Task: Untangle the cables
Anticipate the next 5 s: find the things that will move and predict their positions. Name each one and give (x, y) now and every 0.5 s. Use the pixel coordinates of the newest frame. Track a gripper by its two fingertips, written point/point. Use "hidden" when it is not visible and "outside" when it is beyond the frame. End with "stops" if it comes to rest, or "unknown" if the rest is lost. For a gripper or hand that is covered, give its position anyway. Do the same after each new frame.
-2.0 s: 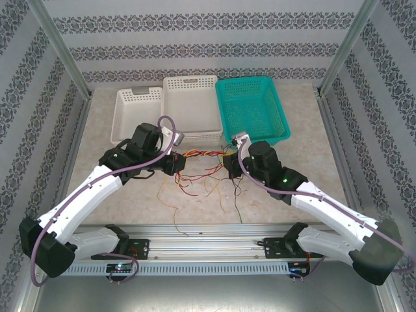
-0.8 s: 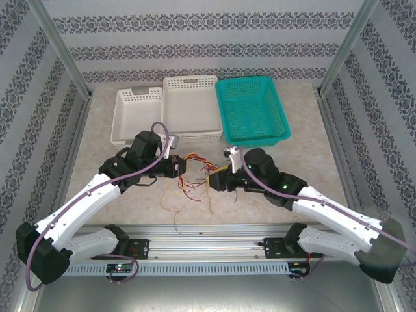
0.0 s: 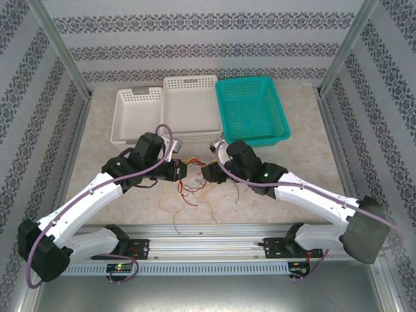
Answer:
red cable: (195, 175) (197, 175) (201, 172) (205, 182) (204, 184) (203, 183) (203, 183) (203, 183) (203, 182) (202, 183) (200, 185)
red cable: (200, 177) (202, 177) (207, 173) (206, 184) (205, 186) (205, 185) (204, 184) (204, 184) (204, 184) (202, 185) (199, 186)
yellow cable: (204, 184) (204, 182) (206, 170) (206, 183) (205, 189) (205, 189) (205, 189) (204, 188) (203, 188) (200, 187) (197, 186)
black cable: (218, 179) (222, 178) (226, 173) (220, 177) (219, 177) (220, 175) (220, 175) (220, 174) (219, 174) (218, 177) (217, 181)
black cable: (210, 175) (213, 175) (219, 169) (216, 181) (215, 182) (216, 181) (215, 181) (215, 180) (215, 180) (213, 182) (212, 185)
robot's left gripper: (187, 171)/(188, 171) (187, 171)/(188, 172) (195, 168)/(196, 168) (188, 180)/(189, 181) (191, 177)/(192, 177) (191, 177)/(192, 177) (191, 177)/(192, 177) (191, 177)/(192, 177) (190, 177)/(191, 177) (186, 175)/(187, 175) (181, 179)/(182, 179)
robot's right gripper: (202, 169)/(209, 165) (204, 169)/(205, 169) (217, 158)/(220, 156) (239, 154)/(253, 150) (225, 183)/(233, 180) (220, 185)/(226, 181) (217, 187)/(221, 184) (215, 188)/(217, 187) (218, 184)/(218, 183) (235, 170)/(241, 172) (218, 175)/(225, 180)

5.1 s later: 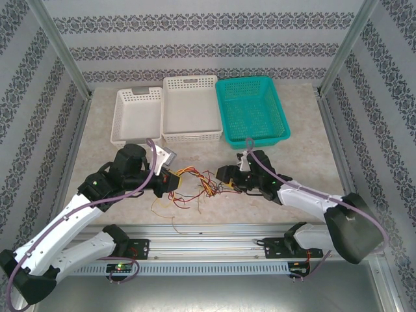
red cable: (200, 185) (199, 183) (201, 180) (218, 171) (252, 162) (242, 187) (234, 191) (243, 198) (241, 187) (242, 179) (237, 173)
red cable: (188, 185) (187, 185) (187, 183) (201, 176) (246, 164) (236, 179) (228, 187) (236, 191) (235, 183) (236, 181) (232, 177)
red cable: (199, 186) (198, 185) (199, 182) (214, 172) (249, 165) (242, 187) (234, 193) (242, 196) (240, 187) (240, 184) (237, 181)
yellow cable: (173, 197) (171, 197) (170, 196) (181, 190) (218, 176) (211, 203) (209, 219) (217, 219) (218, 219) (230, 219) (234, 216)
yellow cable: (196, 185) (195, 185) (195, 184) (211, 177) (261, 167) (251, 182) (237, 186) (241, 190) (237, 189) (240, 187) (235, 180)
black cable: (216, 182) (217, 179) (221, 174) (242, 162) (269, 151) (250, 154) (234, 159) (234, 158) (236, 149) (235, 151) (233, 159)
black cable: (211, 185) (212, 182) (216, 178) (236, 167) (265, 155) (247, 162) (232, 168) (230, 171) (231, 164) (233, 166) (232, 171)
robot's left gripper: (181, 179)/(182, 179) (180, 179)/(181, 180) (175, 180)/(176, 181) (177, 174)/(178, 174) (169, 174)/(183, 181) (197, 171)/(211, 176) (218, 173)/(231, 178) (230, 175)/(240, 179) (228, 185)/(236, 189) (233, 183)/(234, 184) (228, 183)/(228, 183)
robot's right gripper: (215, 176)/(222, 181) (205, 183)/(209, 186) (237, 165)/(237, 165) (270, 155)/(270, 155) (283, 146)/(283, 146) (259, 141)/(259, 141) (239, 146)/(239, 146) (234, 141)/(234, 141) (239, 127)/(239, 127) (236, 130)/(236, 130) (249, 126)/(255, 129)

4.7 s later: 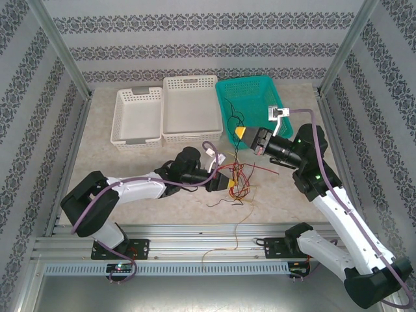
red cable: (242, 176) (233, 172) (231, 167) (231, 167) (231, 167) (213, 173) (213, 172) (215, 172) (217, 172) (219, 173) (222, 177)
red cable: (236, 180) (229, 175) (223, 173) (222, 173) (223, 172) (206, 170) (207, 172) (209, 173) (209, 174) (210, 175) (214, 176)
red cable: (240, 183) (234, 179) (229, 177) (228, 176) (229, 176) (212, 177) (214, 177) (215, 178) (216, 179) (217, 179) (220, 181)
yellow cable: (235, 218) (233, 214) (231, 213) (231, 213) (231, 213) (219, 212) (222, 213) (223, 213) stops
yellow cable: (241, 187) (231, 176) (225, 172) (224, 172) (226, 171) (208, 165) (210, 168) (210, 168) (210, 168) (209, 167) (214, 167)
black cable: (234, 151) (232, 164) (229, 162) (229, 162) (229, 162) (218, 159) (219, 160) (220, 160) (220, 161) (221, 161) (224, 162)
black cable: (234, 166) (230, 174) (227, 172) (227, 172) (227, 173) (212, 177) (214, 177) (214, 178) (213, 179) (212, 181) (216, 181)
robot's left gripper: (233, 183)/(233, 183) (226, 180)/(226, 180) (222, 176)/(222, 176) (224, 177)/(224, 177) (223, 177)/(223, 177) (203, 178)/(203, 178) (207, 180)/(207, 180) (211, 178)/(211, 178) (210, 179)/(210, 179) (206, 177)/(206, 177) (199, 175)/(199, 175)
robot's right gripper: (237, 130)/(237, 130) (252, 139)/(261, 141) (225, 181)/(233, 180) (225, 174)/(229, 174) (229, 171)/(229, 171) (258, 163)/(258, 163) (219, 174)/(225, 173) (213, 171)/(219, 169) (210, 170)/(214, 169) (215, 169)/(215, 169) (235, 165)/(235, 165)

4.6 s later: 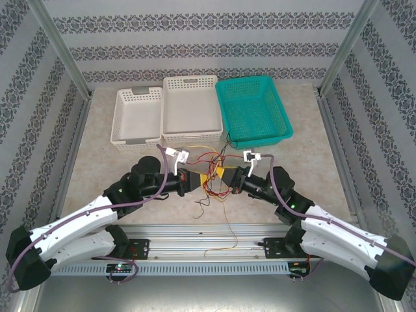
red cable: (219, 174) (223, 178) (227, 182) (231, 183) (232, 180) (223, 169) (199, 166) (180, 167) (194, 175) (205, 176) (210, 169)
red cable: (211, 175) (215, 177) (219, 179) (222, 178) (222, 177) (213, 172) (192, 170) (175, 171) (189, 176) (199, 173) (199, 167)
red cable: (217, 179) (221, 182) (225, 185) (228, 186) (229, 184) (219, 175) (199, 172) (184, 172) (196, 179) (206, 177) (208, 168)
yellow cable: (222, 211) (225, 210) (229, 210) (232, 208) (233, 204) (226, 195) (206, 191) (191, 189) (203, 190) (215, 190) (214, 188)
yellow cable: (209, 166) (215, 167) (220, 167) (225, 166) (223, 163) (219, 160) (200, 154) (185, 152) (199, 162) (211, 158) (209, 152)
black cable: (221, 161) (225, 162) (229, 163) (231, 163) (230, 164) (227, 160) (216, 159) (207, 160) (213, 165) (216, 166) (216, 166)
black cable: (212, 181) (217, 181) (222, 180) (226, 179) (226, 181) (214, 177) (196, 174) (184, 174) (193, 184) (200, 185) (206, 177)
robot's left gripper: (205, 176)/(205, 176) (192, 171)/(192, 171) (177, 166)/(177, 166) (212, 181)/(221, 186) (222, 182)/(222, 182) (209, 166)/(209, 166) (188, 170)/(189, 171) (157, 167)/(158, 167) (177, 171)/(177, 171) (195, 172)/(195, 172) (194, 168)/(195, 168)
robot's right gripper: (218, 169)/(218, 169) (249, 160)/(249, 160) (260, 165)/(260, 165) (228, 170)/(228, 170) (225, 166)/(225, 166) (239, 162)/(239, 162) (253, 161)/(253, 161) (287, 161)/(287, 161) (232, 167)/(240, 166) (200, 178)/(208, 174) (209, 168)/(209, 168)

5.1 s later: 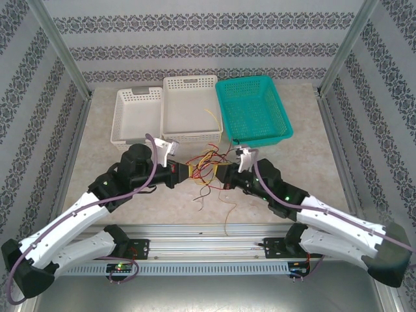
red cable: (211, 168) (235, 165) (260, 162) (284, 159) (258, 144) (243, 132) (243, 123) (245, 125) stops
red cable: (198, 166) (184, 165) (169, 164) (154, 163) (162, 169) (168, 174) (171, 176) (176, 176) (184, 175) (190, 176) (188, 169)
red cable: (208, 166) (193, 164) (178, 162) (162, 161) (172, 168) (179, 173) (183, 173) (187, 173) (195, 172) (201, 171) (208, 163)
yellow cable: (213, 187) (197, 177) (182, 167) (166, 157) (172, 161) (178, 164) (183, 165) (188, 165) (197, 164) (201, 165) (197, 162)
yellow cable: (208, 151) (197, 150) (185, 150) (174, 149) (184, 158) (191, 165) (194, 168) (198, 169) (204, 167) (210, 165) (219, 159)
black cable: (216, 166) (205, 167) (193, 167) (182, 168) (186, 174) (189, 179) (192, 181) (195, 181) (203, 180) (208, 179) (213, 172)
black cable: (207, 175) (194, 170) (181, 165) (168, 160) (173, 161) (177, 162) (181, 165) (184, 166) (191, 166) (197, 166) (205, 163)
robot's left gripper: (192, 168)/(192, 168) (185, 168)/(186, 168) (160, 164)/(161, 165) (145, 163)/(145, 163) (148, 166)/(148, 167) (158, 174)/(159, 174) (162, 174)/(162, 174) (165, 173)/(166, 173) (175, 170)/(175, 171) (183, 174)/(183, 174) (173, 172)/(174, 172)
robot's right gripper: (215, 166)/(215, 166) (244, 161)/(244, 161) (282, 161)/(282, 161) (303, 164)/(304, 165) (294, 147)/(294, 147) (260, 114)/(260, 114) (266, 105)/(267, 105) (241, 110)/(254, 114) (203, 168)/(214, 167) (202, 170)/(206, 169) (221, 156)/(221, 156)

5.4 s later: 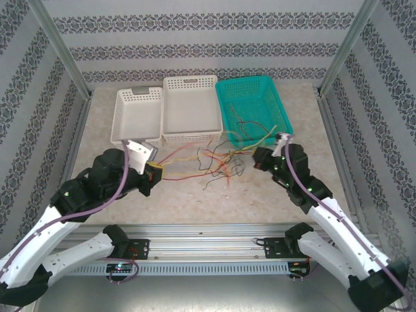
red cable: (184, 162) (166, 150) (148, 138) (183, 154) (205, 153) (211, 158) (208, 167) (193, 180) (192, 183) (190, 187) (190, 187)
red cable: (226, 162) (236, 170) (246, 178) (237, 185) (237, 185) (237, 185) (237, 185) (238, 185) (240, 183) stops
yellow cable: (200, 154) (180, 140) (160, 126) (190, 144) (209, 146) (213, 148) (209, 156) (195, 173) (185, 178) (171, 180) (149, 153)
yellow cable: (241, 152) (251, 166) (261, 179) (256, 179) (255, 179) (255, 179) (255, 179) (255, 178) (256, 171) (257, 166) (257, 166)
black cable: (224, 168) (232, 169) (241, 170) (233, 168) (233, 168) (233, 168) (233, 168) (234, 168) (236, 165) stops
black cable: (223, 161) (241, 170) (260, 180) (254, 182) (254, 182) (254, 182) (254, 182) (254, 181) (253, 179) stops
robot's left gripper: (163, 168)/(163, 168) (153, 170)/(154, 170) (134, 139)/(135, 140) (173, 146)/(174, 147) (194, 146)/(194, 146) (199, 148)/(200, 149) (198, 158)/(198, 158) (176, 170)/(186, 171) (160, 171)/(182, 172) (162, 171)/(163, 171) (136, 123)/(137, 123)
robot's right gripper: (254, 150)/(254, 150) (270, 159)/(271, 159) (283, 171)/(284, 171) (251, 151)/(265, 153) (218, 166)/(229, 162) (222, 161)/(234, 157) (229, 157)/(241, 157) (219, 166)/(232, 164) (197, 186)/(209, 181) (194, 181)/(206, 176) (198, 185)/(210, 180)

